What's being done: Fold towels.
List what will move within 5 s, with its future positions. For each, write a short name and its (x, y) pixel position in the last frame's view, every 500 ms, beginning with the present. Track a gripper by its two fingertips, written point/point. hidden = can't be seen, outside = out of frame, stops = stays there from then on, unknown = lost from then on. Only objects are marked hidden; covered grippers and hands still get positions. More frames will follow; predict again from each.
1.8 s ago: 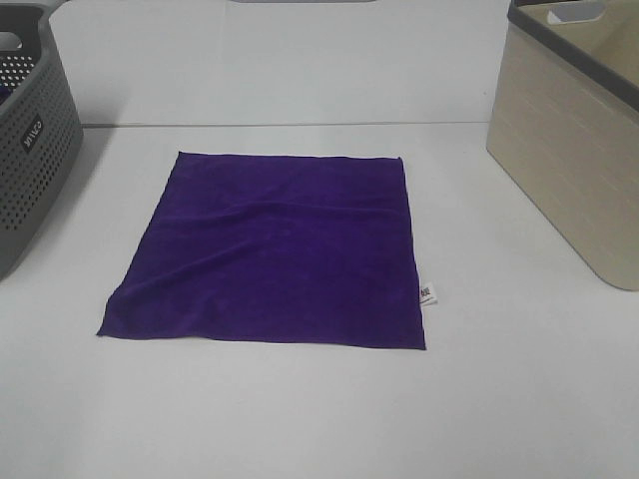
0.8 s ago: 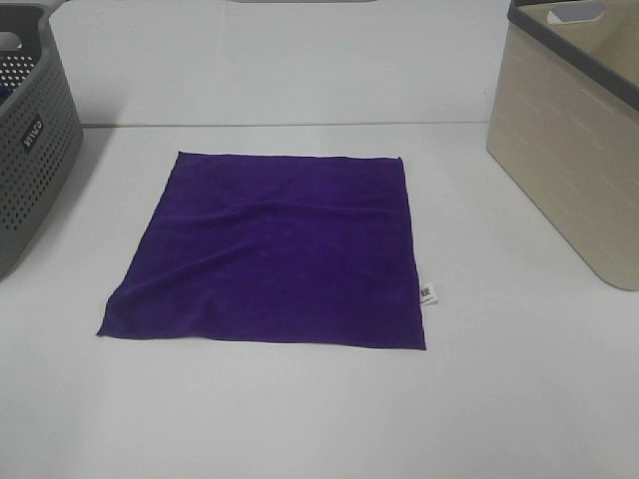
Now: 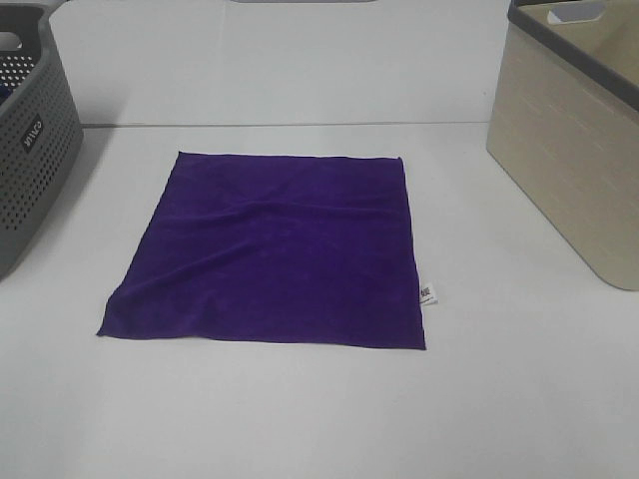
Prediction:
left gripper: outside outside outside outside outside (51, 270)/(0, 273) (89, 278)/(27, 281) (118, 287)/(51, 293) (126, 286)/(61, 298) (129, 283)/(63, 298) (132, 283)/(65, 299)
right gripper: outside outside outside outside outside (466, 228)/(534, 253) (447, 256)/(510, 285) (438, 278)/(500, 307) (443, 287)/(508, 315) (437, 288)/(499, 322) (428, 287)/(486, 323)

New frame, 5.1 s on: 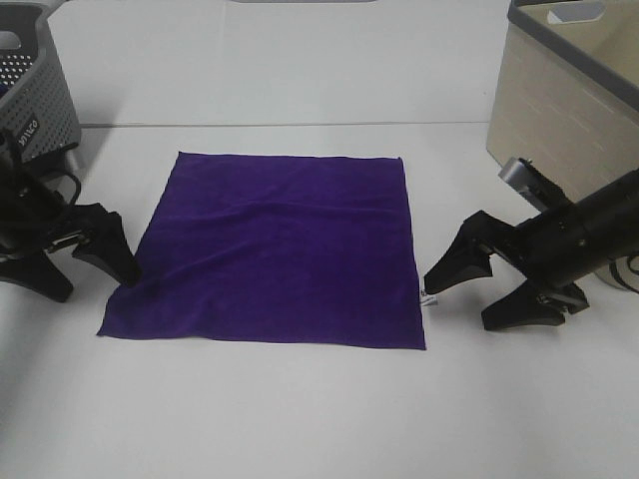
purple towel: (279, 253) (279, 253) (271, 250) (267, 250) (268, 251) (261, 247) (262, 214) (285, 181) stops
left gripper: (134, 283)/(66, 299) (208, 299)/(127, 298) (214, 297)/(131, 299) (214, 298)/(132, 299) (183, 320)/(173, 321) (166, 315)/(158, 316) (164, 237)/(156, 238) (187, 165)/(180, 166) (210, 164)/(202, 165) (212, 161)/(205, 163) (200, 159)/(193, 161)
right gripper: (426, 287)/(484, 322) (372, 302)/(417, 321) (323, 313)/(374, 320) (341, 323)/(352, 326) (343, 323)/(351, 326) (350, 307)/(357, 310) (361, 217)/(368, 219) (354, 131)/(362, 133) (357, 152)/(365, 153) (363, 153)/(371, 154) (362, 159)/(370, 160)

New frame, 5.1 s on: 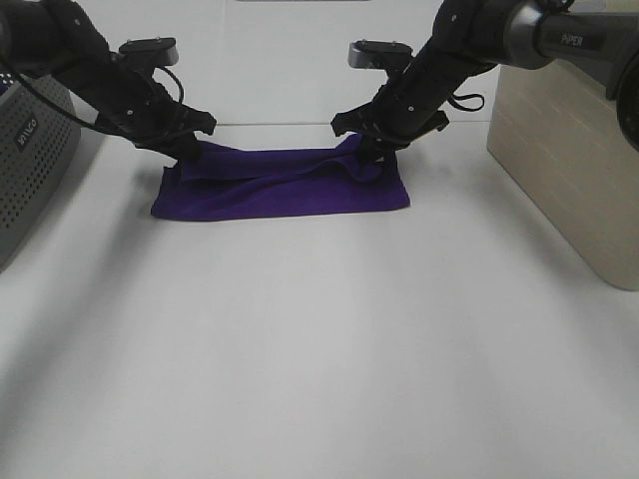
purple towel: (283, 184) (283, 187) (285, 186) (286, 186) (315, 185) stops
left gripper: (197, 159)/(190, 161) (211, 164)/(165, 168) (186, 168)/(135, 182) (201, 185)/(158, 203) (247, 187)/(236, 191) (282, 176)/(260, 178) (317, 165)/(283, 166) (345, 156)/(303, 156) outside outside outside
right gripper: (361, 161)/(369, 162) (341, 165)/(390, 164) (366, 128)/(430, 123) (387, 125)/(454, 116) (387, 125)/(454, 116) outside outside outside outside outside outside

